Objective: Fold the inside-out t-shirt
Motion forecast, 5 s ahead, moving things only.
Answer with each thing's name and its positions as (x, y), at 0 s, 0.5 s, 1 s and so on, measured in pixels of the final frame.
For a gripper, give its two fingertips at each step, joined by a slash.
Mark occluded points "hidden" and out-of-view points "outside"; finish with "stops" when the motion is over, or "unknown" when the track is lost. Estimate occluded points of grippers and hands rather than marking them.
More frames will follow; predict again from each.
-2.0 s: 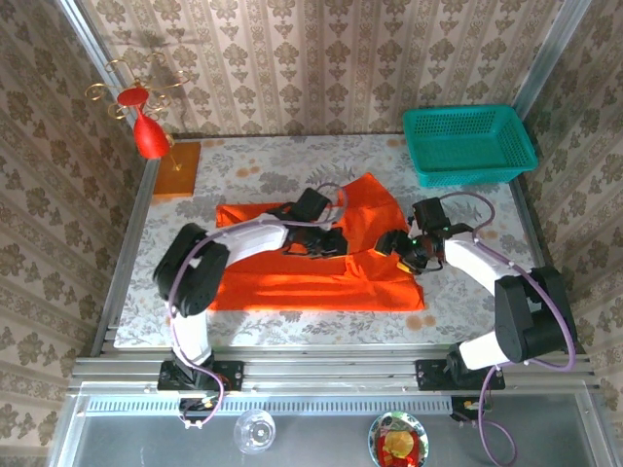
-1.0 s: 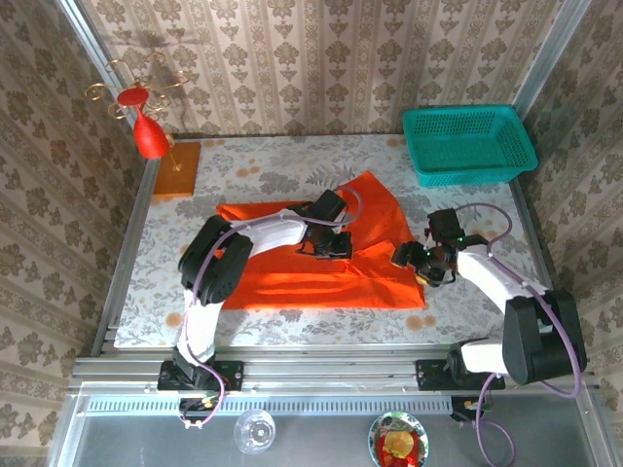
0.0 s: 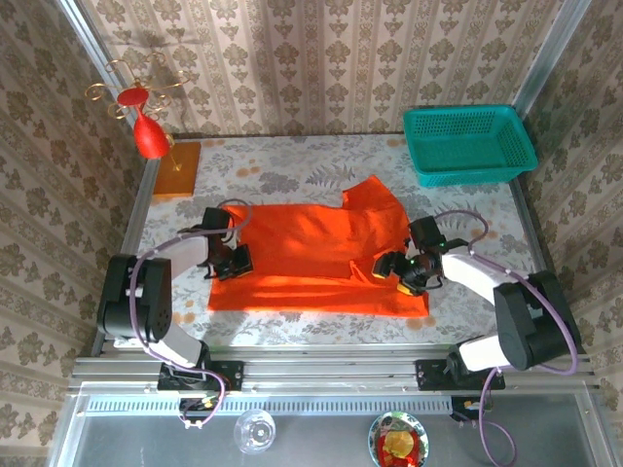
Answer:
robot's left gripper: (249, 271)/(250, 271) (237, 267)/(239, 266) (210, 217)/(217, 216) (217, 221)/(224, 219) (218, 215)/(224, 214) (221, 219)/(223, 218) stops
robot's right gripper: (378, 274)/(398, 287) (383, 273)/(404, 286) (379, 249)/(399, 261) (378, 243)/(398, 255) (377, 244)/(398, 255) (375, 235)/(396, 245) (373, 203)/(387, 203) (373, 186)/(382, 185) (372, 181)/(380, 179) (373, 185)/(379, 184) (372, 186)/(379, 185)

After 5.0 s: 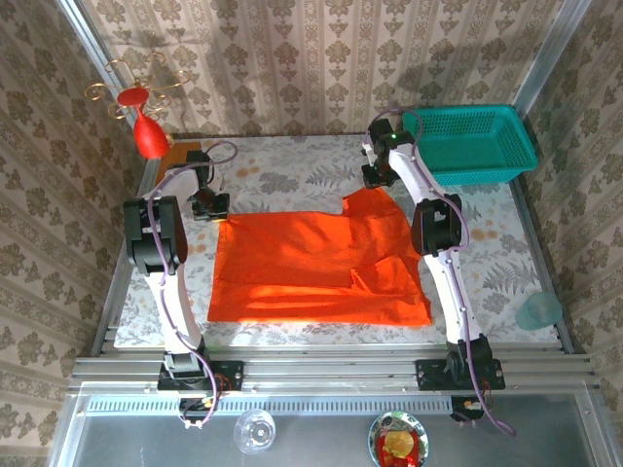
robot's left gripper: (223, 219)/(223, 219) (223, 219)/(223, 219) (222, 213)/(222, 213) (216, 202)/(216, 202) (215, 225)/(215, 225) (215, 249)/(215, 249) (215, 257)/(218, 256) (211, 252)/(220, 249) (210, 275)/(219, 271) (220, 268)/(228, 264) (227, 269)/(234, 265)
robot's right gripper: (372, 186)/(379, 185) (376, 186)/(376, 186) (380, 171)/(380, 171) (390, 167)/(390, 167) (405, 209)/(405, 209) (411, 250)/(411, 250) (409, 260)/(416, 261) (399, 255)/(413, 256) (403, 271)/(422, 278) (393, 274)/(408, 284) (398, 272)/(398, 272)

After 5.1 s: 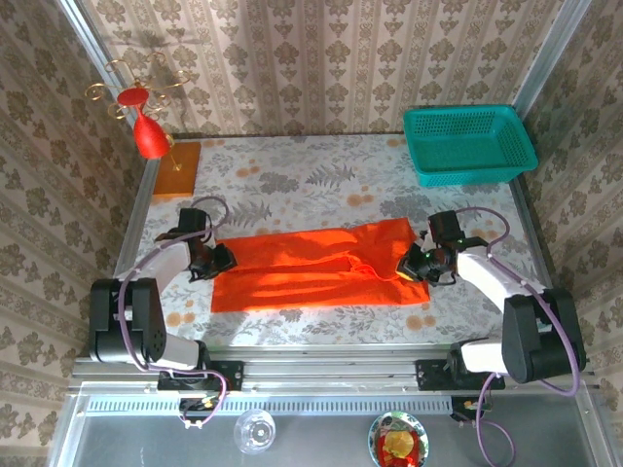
robot's left gripper: (226, 268)/(233, 265) (224, 269)/(229, 265) (235, 253)/(241, 250) (324, 268)/(330, 268) (352, 273)/(359, 272) (357, 280)/(362, 279) (355, 281)/(361, 281) (357, 283)/(358, 283) (358, 276)/(358, 276) (356, 285)/(356, 285) (353, 288)/(353, 288)
robot's right gripper: (399, 271)/(399, 271) (407, 277)/(407, 277) (410, 284)/(419, 289) (410, 282)/(420, 287) (409, 282)/(419, 288) (409, 283)/(420, 288) (408, 285)/(419, 291) (407, 285)/(418, 291) (398, 282)/(407, 288) (399, 282)/(409, 287) (406, 278)/(406, 279)

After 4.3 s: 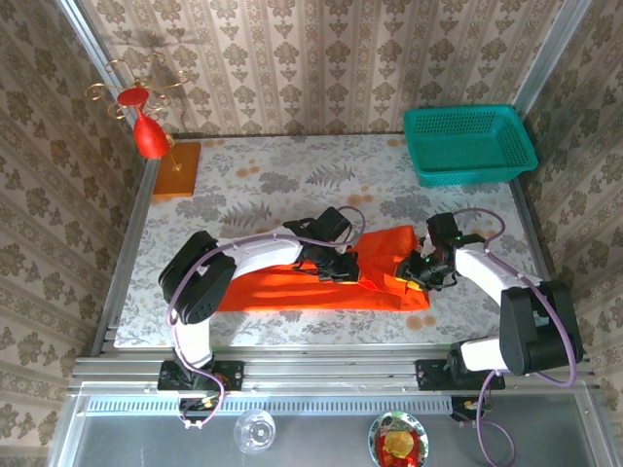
orange t-shirt: (322, 271) (322, 272) (322, 272) (322, 272) (322, 272) (319, 264) (317, 256) (314, 250) (316, 249) (324, 247) (326, 246)
robot's left gripper: (356, 281)/(356, 281) (354, 288)/(354, 288) (350, 289)/(353, 289) (305, 253)/(307, 252) (256, 268)/(256, 268) (255, 275)/(258, 274) (293, 296)/(297, 295) (293, 279)/(296, 278) (298, 308)/(299, 308) (311, 299)/(314, 299) (305, 294)/(307, 294)
robot's right gripper: (398, 278)/(407, 283) (404, 283)/(404, 283) (405, 283)/(415, 287) (378, 268)/(389, 272) (353, 276)/(363, 280) (347, 240)/(358, 243) (326, 203)/(337, 205) (320, 191)/(332, 196) (316, 199)/(326, 206) (320, 195)/(331, 201) (332, 241)/(342, 245)

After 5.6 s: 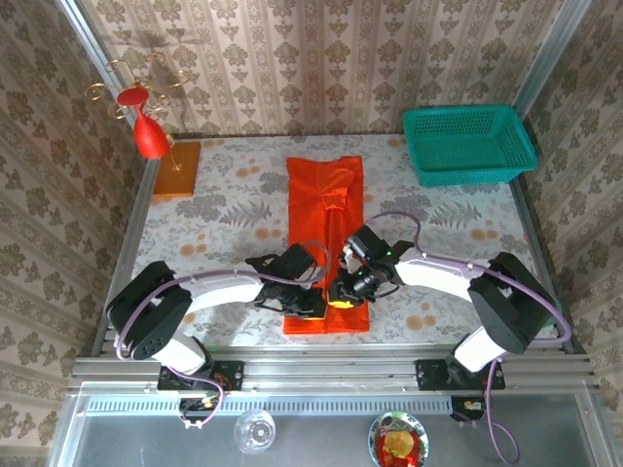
orange t-shirt: (326, 246) (327, 247) (326, 247) (326, 247) (323, 249) (320, 250) (322, 255) (331, 265) (340, 274) (339, 275) (335, 273)
robot's left gripper: (322, 316)/(324, 316) (323, 322)/(323, 322) (314, 309)/(314, 309) (322, 314)/(328, 313) (331, 323)/(331, 323) (321, 327)/(321, 327) (290, 317)/(290, 317) (263, 293)/(263, 293) (281, 289)/(284, 288) (270, 294)/(272, 293) (252, 278)/(254, 278)
robot's right gripper: (330, 302)/(335, 303) (334, 320)/(339, 321) (328, 325)/(331, 326) (342, 297)/(347, 298) (351, 251)/(355, 253) (330, 199)/(334, 201) (357, 216)/(360, 218) (386, 261)/(391, 265) (388, 229)/(394, 233) (413, 244)/(419, 249) (423, 249)/(433, 254)

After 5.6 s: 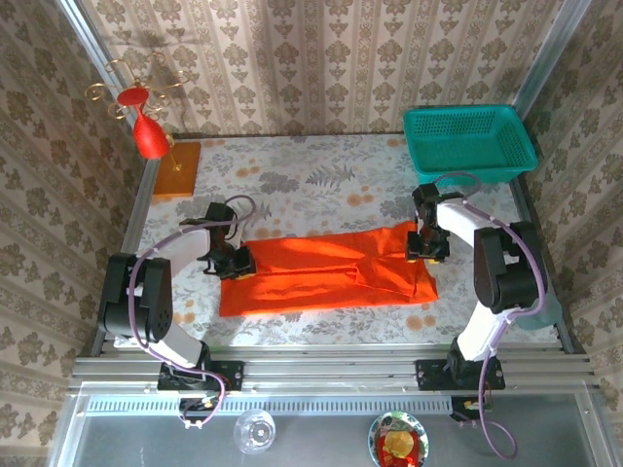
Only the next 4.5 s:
orange t-shirt: (330, 271) (331, 271) (343, 270) (355, 269) (346, 270) (333, 270) stops
robot's left gripper: (249, 274)/(253, 273) (249, 274)/(253, 273) (240, 266)/(244, 265) (266, 273)/(266, 273) (275, 275)/(275, 274) (276, 275)/(276, 275) (276, 275)/(276, 275) (257, 265)/(259, 265) (293, 259)/(294, 259) (292, 299)/(292, 299)
robot's right gripper: (413, 260)/(428, 261) (415, 263)/(421, 263) (448, 259)/(448, 260) (430, 244)/(430, 244) (342, 257)/(342, 257) (310, 260)/(310, 260) (301, 260)/(301, 260) (283, 243)/(294, 245) (316, 248)/(323, 249) (295, 231)/(298, 232)

